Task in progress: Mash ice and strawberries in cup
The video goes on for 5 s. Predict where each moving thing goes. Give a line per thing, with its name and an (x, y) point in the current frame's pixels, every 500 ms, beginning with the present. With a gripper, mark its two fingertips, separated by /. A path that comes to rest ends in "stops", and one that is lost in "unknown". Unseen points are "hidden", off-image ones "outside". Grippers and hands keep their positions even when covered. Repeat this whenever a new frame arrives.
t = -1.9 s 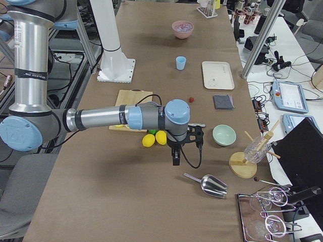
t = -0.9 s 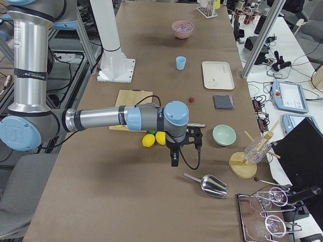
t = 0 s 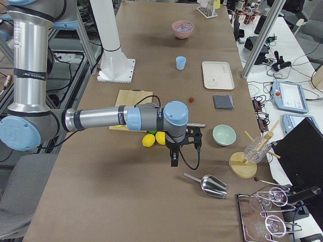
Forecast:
robot's left gripper: outside outside outside outside (190, 3)/(189, 7) (189, 17)/(188, 22) (187, 23)/(186, 27) (186, 25)/(185, 30) (186, 27)/(185, 32) stops

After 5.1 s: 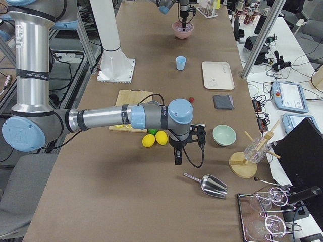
clear ice cube: (182, 31) (182, 31) (182, 31) (182, 31) (182, 31) (182, 31) (185, 26) (188, 22) (187, 30) (184, 41) (181, 53)
robot's left gripper: (185, 28)/(184, 32) (183, 30)/(182, 33) (182, 30)/(182, 34) (182, 30)/(182, 34) (182, 31)/(181, 34) (182, 32)/(182, 33) (184, 26)/(184, 27) (188, 20)/(188, 21) (189, 32)/(189, 33) (181, 49)/(181, 50) (180, 55)/(180, 56)

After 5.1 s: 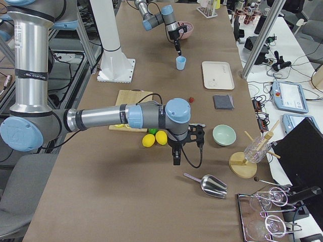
robot's left gripper: (180, 56)/(180, 56) (181, 56)/(181, 57) (181, 58)/(181, 59) (182, 55)/(182, 59) (188, 42)/(188, 46) (187, 28)/(186, 35) (184, 24)/(183, 31) (183, 23)/(182, 29) (184, 23)/(183, 28) (184, 26)/(184, 30) (183, 28)/(182, 33)

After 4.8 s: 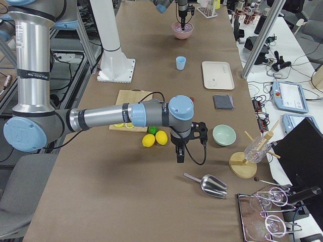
clear ice cube: (181, 31) (181, 31) (181, 31) (181, 31) (181, 31) (185, 28) (190, 25) (194, 22) (188, 36) (183, 50) hidden
robot's left gripper: (184, 27)/(183, 32) (182, 29)/(181, 33) (182, 30)/(181, 34) (182, 30)/(181, 34) (182, 31)/(181, 34) (183, 31)/(182, 33) (187, 23)/(187, 25) (193, 21)/(193, 23) (192, 34)/(192, 35) (183, 49)/(183, 51) (181, 56)/(181, 57)

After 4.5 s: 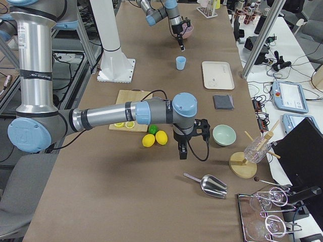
robot's left gripper: (183, 49)/(183, 50) (181, 56)/(181, 57) (183, 57)/(183, 59) (184, 53)/(184, 57) (190, 36)/(189, 42) (188, 21)/(188, 27) (183, 17)/(185, 22) (181, 21)/(184, 27) (180, 25)/(182, 30) (180, 28)/(182, 32) (180, 29)/(182, 32)

